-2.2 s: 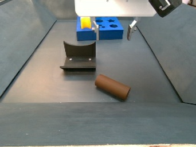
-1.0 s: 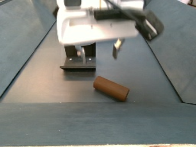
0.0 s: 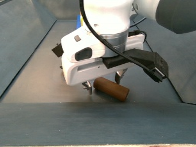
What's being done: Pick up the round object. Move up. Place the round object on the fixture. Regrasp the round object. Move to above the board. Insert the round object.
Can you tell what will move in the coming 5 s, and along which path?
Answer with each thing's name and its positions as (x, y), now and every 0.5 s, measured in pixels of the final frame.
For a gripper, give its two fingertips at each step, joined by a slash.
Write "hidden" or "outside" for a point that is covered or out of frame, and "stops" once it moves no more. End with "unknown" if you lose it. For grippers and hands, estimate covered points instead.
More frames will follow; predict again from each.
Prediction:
brown cylinder: (111, 88) (111, 88) (114, 88) (116, 86) (118, 83) (119, 75) (120, 62) (119, 47) (111, 30) (103, 13) (96, 8)
gripper: (92, 92)/(116, 83) (99, 95)/(122, 85) (109, 94)/(119, 89) (111, 94)/(120, 89) (111, 91)/(121, 86) (113, 80)/(123, 76) (113, 69)/(125, 65) (115, 54)/(128, 50) (110, 36)/(123, 33) (94, 19)/(107, 20) (88, 9)/(99, 10)

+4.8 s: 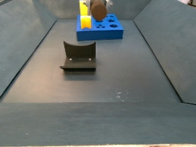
brown cylinder: (98, 9) (93, 7) (88, 7) (84, 7) (79, 8) (79, 10) (79, 23) (79, 39) (78, 52) (77, 52) (77, 52)
gripper: (90, 12)/(102, 13) (86, 9)/(98, 10) (76, 15)/(88, 16) (72, 14)/(84, 15) (72, 13)/(84, 14) (73, 13)/(84, 13) (74, 27)/(85, 27) (74, 44)/(84, 43) (69, 52)/(90, 51) (66, 39)/(88, 39) (63, 25)/(88, 25)

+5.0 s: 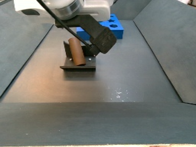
gripper: (63, 25)/(88, 25) (64, 4)/(89, 2) (64, 4)/(90, 2) (65, 5)/(90, 2) (65, 7)/(90, 3) (65, 7)/(90, 3) (64, 7)/(90, 4) (64, 7)/(90, 4) (64, 5)/(91, 4) (64, 4)/(91, 3) (64, 4)/(91, 2)

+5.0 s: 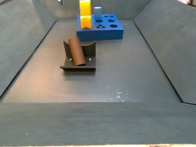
brown cylinder: (77, 52) (77, 52) (77, 52) (78, 52) (80, 51) (78, 44) (76, 29) (75, 18) hidden hidden hidden
gripper: (64, 4)/(91, 2) (66, 16)/(93, 14) (69, 34)/(93, 31) (70, 46)/(92, 44) (77, 52)/(86, 51) (74, 43)/(85, 42) (72, 29)/(83, 28) (70, 10)/(83, 10) outside outside outside

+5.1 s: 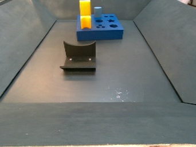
brown cylinder: hidden hidden hidden hidden hidden hidden hidden (100, 0) (97, 9) (98, 12) (98, 14)
gripper: outside outside outside outside outside outside outside outside (94, 6)/(100, 7) (95, 8)/(101, 8) (96, 12)/(102, 13)

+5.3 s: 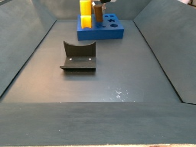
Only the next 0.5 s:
gripper: (96, 13)/(102, 14) (99, 16)/(105, 18)

